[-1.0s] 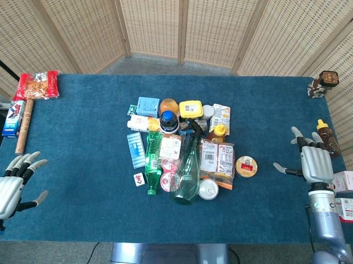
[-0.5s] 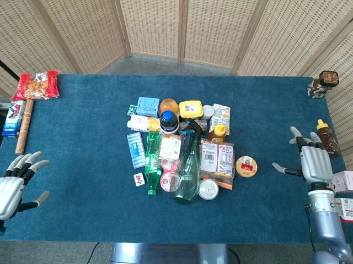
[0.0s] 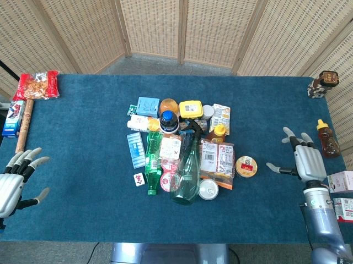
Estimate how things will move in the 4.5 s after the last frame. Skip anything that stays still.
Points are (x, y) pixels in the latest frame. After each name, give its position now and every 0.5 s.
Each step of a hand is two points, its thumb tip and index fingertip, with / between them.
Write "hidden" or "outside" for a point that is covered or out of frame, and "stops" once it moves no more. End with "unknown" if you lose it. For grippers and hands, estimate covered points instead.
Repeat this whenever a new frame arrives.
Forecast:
amber honey bottle with yellow cap: (216, 137) (216, 137) (216, 137) (216, 137) (216, 137) (216, 137) (217, 139) (221, 142) (229, 138) (231, 131)
clear snack bag with white labels: (217, 163) (217, 163) (217, 163) (217, 163) (217, 163) (217, 163) (217, 166) (216, 171) stops
silver-topped can: (208, 189) (208, 189) (208, 189) (208, 189) (208, 189) (208, 189) (207, 192) (205, 198) stops
left robot hand: (49, 189)/(49, 158) (50, 189)/(49, 156) (50, 189)/(50, 156) (50, 189)/(50, 156) (47, 189)/(47, 156) (45, 190)/(44, 156) (42, 190)/(40, 157) (41, 190)/(38, 157) (43, 190)/(41, 157) (44, 191)/(42, 158)
right robot hand: (267, 164)/(285, 128) (246, 160)/(258, 125) (233, 153)/(243, 120) (224, 150)/(232, 119) (217, 145)/(224, 115) (210, 142)/(216, 114) (205, 140)/(212, 117) (206, 137)/(211, 124) (215, 129)/(222, 120) (218, 123)/(225, 113)

